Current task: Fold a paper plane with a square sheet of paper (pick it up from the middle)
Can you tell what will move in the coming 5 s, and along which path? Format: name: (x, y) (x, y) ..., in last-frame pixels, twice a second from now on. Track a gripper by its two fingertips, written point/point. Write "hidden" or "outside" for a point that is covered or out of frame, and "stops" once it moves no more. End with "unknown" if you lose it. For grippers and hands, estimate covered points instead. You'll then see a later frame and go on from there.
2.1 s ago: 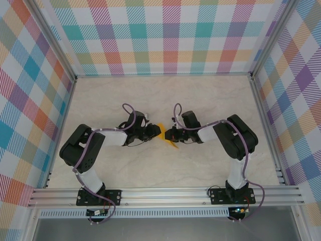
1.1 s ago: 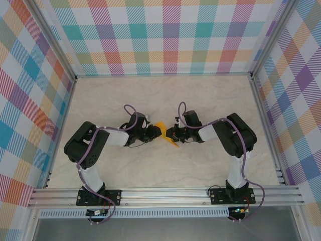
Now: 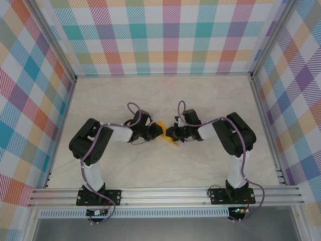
robot's right gripper: (164, 136)/(164, 136) (166, 136)/(168, 137) (168, 138)/(171, 138) (168, 139)/(169, 138) (169, 138)/(169, 138) (170, 139)/(170, 139) (170, 139)/(170, 139) (171, 139)/(171, 139) (170, 139)/(171, 139) (172, 140)/(173, 141) (174, 143)/(175, 144)

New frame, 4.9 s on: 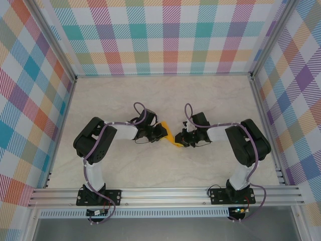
robot's right gripper: (174, 143)/(174, 143) (175, 138)/(178, 139) (170, 141)/(172, 141) (172, 144)/(174, 144) (169, 139)/(170, 139) (171, 142)/(172, 143) (175, 146)/(176, 146) (181, 151)/(182, 151) (172, 141)/(173, 141) stops

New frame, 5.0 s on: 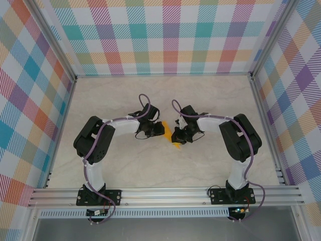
robot's left gripper: (161, 133)/(163, 133) (158, 130)/(159, 129) (155, 127)/(157, 127) (151, 125)/(153, 124) (159, 125)/(160, 124) (168, 136)/(169, 136) (164, 133)/(165, 133) (159, 129)/(160, 128) stops
robot's right gripper: (173, 143)/(173, 143) (173, 143)/(173, 143) (172, 143)/(173, 143) (172, 143)/(173, 143) (172, 143)/(173, 143) (172, 143)/(173, 143) (172, 143)/(173, 143) (172, 142)/(172, 142) (166, 137)/(166, 137) (171, 144)/(171, 144) (177, 150)/(178, 151)

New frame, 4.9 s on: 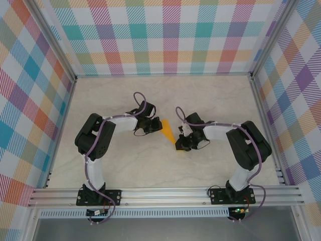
orange folded paper plane: (167, 131) (167, 131) (167, 131) (167, 131) (167, 131) (167, 132) (169, 132) (174, 130) (175, 131) (174, 133) (174, 136)
robot's left gripper: (159, 128)/(160, 128) (159, 129)/(162, 128) (158, 127)/(169, 126) (162, 129)/(169, 129) (160, 130)/(166, 129) (158, 134)/(163, 133) (162, 128)/(162, 128) (166, 126)/(166, 126) (170, 133)/(170, 133) (169, 134)/(169, 134) (168, 135)/(168, 135)
robot's right gripper: (176, 150)/(176, 150) (177, 141)/(180, 141) (184, 136)/(197, 139) (191, 135)/(204, 139) (191, 135)/(204, 139) (191, 136)/(204, 140) (190, 136)/(204, 141) (185, 129)/(196, 134) (178, 132)/(185, 136) (174, 134)/(181, 137) (174, 136)/(181, 139)

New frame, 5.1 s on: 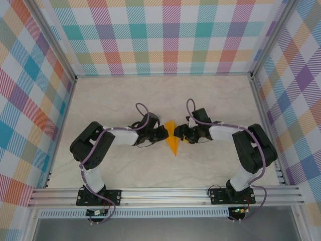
orange folded paper plane: (174, 136) (174, 136) (174, 137) (174, 137) (173, 137) (172, 137) (172, 136) (171, 135) (171, 131) (171, 124) (172, 117)
robot's left gripper: (167, 135)/(168, 135) (165, 137)/(167, 136) (165, 137)/(167, 136) (164, 137)/(167, 136) (161, 137)/(164, 136) (159, 138)/(160, 137) (159, 138)/(160, 138) (158, 138)/(161, 137) (138, 137)/(148, 134) (120, 142)/(134, 136) (117, 144)/(132, 138)
robot's right gripper: (174, 135)/(181, 139) (170, 132)/(177, 135) (169, 133)/(176, 136) (169, 135)/(177, 139) (170, 136)/(177, 139) (171, 137)/(177, 139) (170, 135)/(177, 138) (170, 133)/(174, 134) (170, 133)/(171, 133) (171, 116)/(172, 116) (171, 113)/(174, 113)

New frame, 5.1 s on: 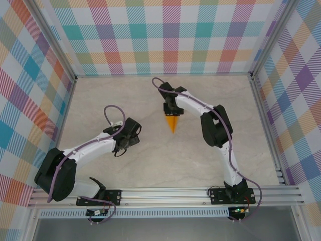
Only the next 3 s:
robot's left gripper: (117, 144)/(132, 138) (115, 141)/(130, 134) (98, 127)/(116, 120) (88, 134)/(106, 127) (97, 124)/(114, 121) (100, 123)/(117, 120) (101, 120)/(118, 118)
robot's right gripper: (171, 114)/(174, 114) (167, 111)/(177, 111) (197, 102)/(215, 105) (226, 125)/(244, 132) (221, 119)/(239, 123) (218, 115)/(235, 118) (216, 113)/(233, 115)

